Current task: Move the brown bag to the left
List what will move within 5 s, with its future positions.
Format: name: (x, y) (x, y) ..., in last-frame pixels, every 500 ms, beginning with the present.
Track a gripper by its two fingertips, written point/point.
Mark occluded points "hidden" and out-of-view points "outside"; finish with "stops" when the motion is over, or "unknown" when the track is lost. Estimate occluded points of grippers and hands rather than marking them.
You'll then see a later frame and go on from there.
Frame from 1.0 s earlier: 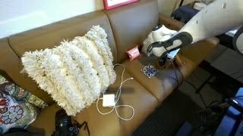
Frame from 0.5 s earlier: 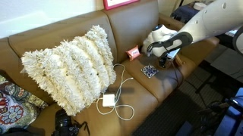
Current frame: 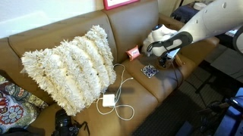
round brown bag with strap: (169, 62) (172, 62) (173, 61) (170, 56) (165, 51) (159, 54) (153, 59) (154, 62) (155, 63) stops
gripper: (170, 60)/(165, 67) (168, 63)/(166, 66) (167, 64)/(166, 65) (164, 59)/(163, 60) (159, 52)/(158, 54) (154, 60)/(153, 61) (148, 64)/(147, 65) (148, 66)/(147, 68) (150, 67)/(149, 69) (150, 67)/(149, 69) (151, 65)/(148, 71)

